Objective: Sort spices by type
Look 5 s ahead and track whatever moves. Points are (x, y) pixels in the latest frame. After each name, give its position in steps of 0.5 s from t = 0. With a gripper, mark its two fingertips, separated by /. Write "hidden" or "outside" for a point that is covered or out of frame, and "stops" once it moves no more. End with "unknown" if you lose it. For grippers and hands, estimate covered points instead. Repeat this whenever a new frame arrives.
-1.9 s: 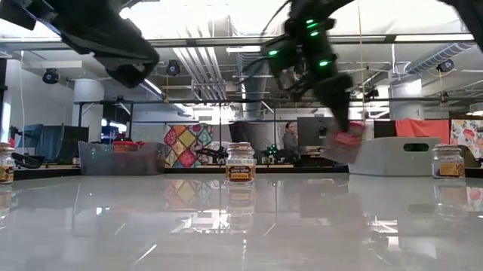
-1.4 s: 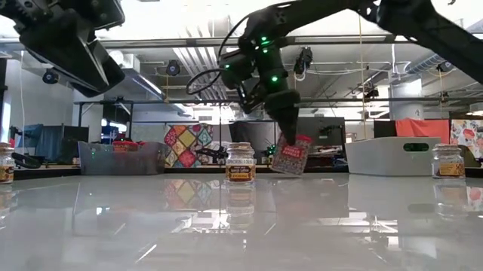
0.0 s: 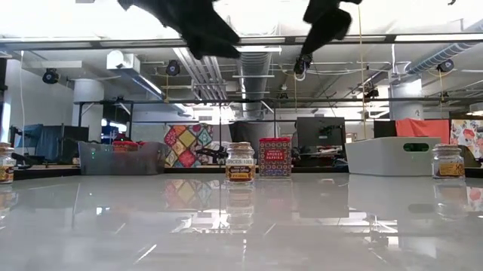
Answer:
red smoked paprika tin: (275, 157) (275, 157) (275, 157) (274, 157) (261, 154) (202, 133) (142, 112) (111, 112) (102, 124) (105, 128) (109, 131)
robot's left gripper: (241, 54)/(240, 42) (270, 109)/(271, 104) (279, 135)/(280, 134) (280, 143)/(281, 142) (276, 151)/(277, 152) (237, 116)/(239, 114) (137, 92)/(146, 94) (97, 110)/(110, 115) (103, 120)/(116, 126) (109, 126)/(121, 132) (109, 127)/(122, 132)
robot's right gripper: (305, 26)/(303, 53) (353, 53)/(339, 76) (363, 73)/(349, 91) (363, 72)/(350, 91) (367, 68)/(354, 89) (369, 68)/(353, 89) (383, 70)/(356, 87) (389, 64)/(359, 84) (422, 62)/(380, 84) (429, 64)/(386, 86) (428, 65)/(387, 88)

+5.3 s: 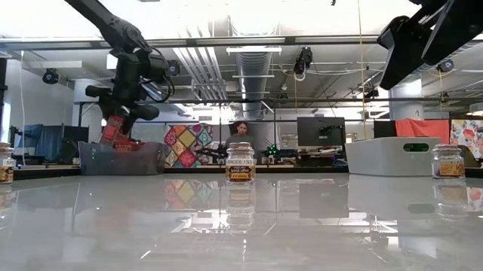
red smoked paprika tin: (111, 133) (109, 134) (108, 135) (104, 142) (103, 152) (103, 157) stops
robot's left gripper: (111, 127)/(124, 133) (108, 128)/(121, 134) (107, 129)/(120, 134) (102, 138)/(115, 145) (101, 137)/(114, 146) (99, 137)/(114, 146) (106, 130)/(118, 136) (112, 133)/(113, 134) (110, 136)/(110, 136) (108, 140)/(108, 140) (108, 140)/(108, 140)
robot's right gripper: (426, 65)/(386, 87) (425, 66)/(386, 87) (424, 64)/(386, 86) (429, 65)/(389, 88) (429, 64)/(389, 87) (429, 64)/(389, 87) (427, 62)/(388, 86) (432, 61)/(390, 86) (446, 59)/(400, 87) (453, 57)/(405, 86) (458, 54)/(407, 85)

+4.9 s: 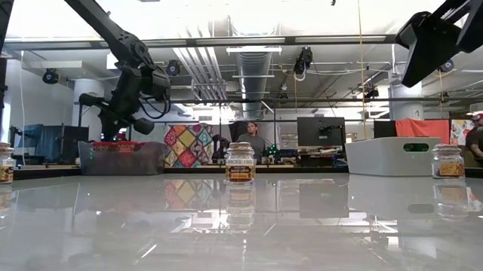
robot's left gripper: (107, 140)/(107, 140) (104, 142)/(104, 142) (100, 143)/(100, 143) (112, 129)/(112, 129) (131, 134)/(131, 134) (126, 140)/(126, 140) (121, 139)/(121, 139) (133, 138)/(133, 138) (134, 141)/(134, 141) (130, 141)/(130, 141) (149, 119)/(149, 119)
robot's right gripper: (458, 54)/(408, 85) (453, 57)/(406, 86) (461, 55)/(409, 85) (463, 53)/(411, 84) (448, 52)/(402, 80) (444, 51)/(401, 80) (444, 50)/(401, 80) (436, 54)/(396, 81) stops

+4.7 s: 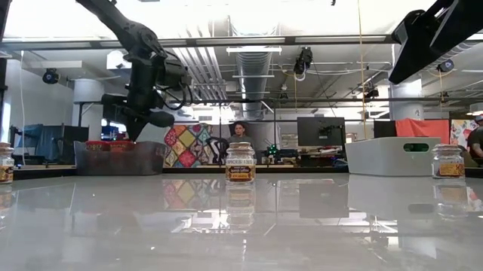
glass saffron jar with yellow label: (2, 163) (2, 163) (2, 163) (2, 163) (2, 163) (2, 163) (2, 163) (2, 163) (1, 163) (7, 154) hidden
robot's left gripper: (133, 140)/(133, 140) (162, 99)/(162, 99) (156, 84)/(157, 82) (42, 88)/(28, 78) (9, 118)/outside (23, 131)/outside (22, 148)/outside (2, 163)/outside outside outside (0, 72)/outside
robot's right gripper: (433, 54)/(395, 81) (422, 41)/(384, 69) (386, 27)/(362, 58) outside/(327, 40) (333, 28)/(316, 67) (337, 41)/(317, 76) (339, 43)/(316, 75) (339, 43)/(316, 76) (338, 42)/(317, 77) (339, 43)/(317, 77) (334, 50)/(316, 77)

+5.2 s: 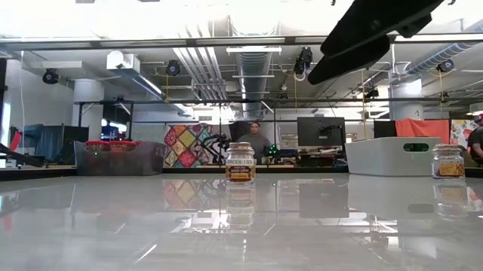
robot's right gripper: (324, 56)/(311, 81) (320, 63)/(313, 86) (336, 67)/(326, 95) (342, 63)/(331, 94) stops

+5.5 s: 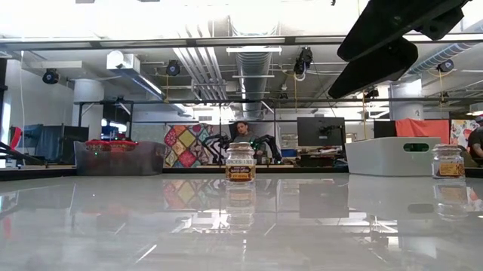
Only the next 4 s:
robot's right gripper: (341, 61)/(332, 95) (341, 61)/(332, 95) (340, 60)/(332, 95) (340, 60)/(332, 95) (340, 60)/(333, 96) (340, 59)/(333, 96) (340, 59)/(334, 97) (339, 59)/(333, 96) (297, 97)/(299, 106)

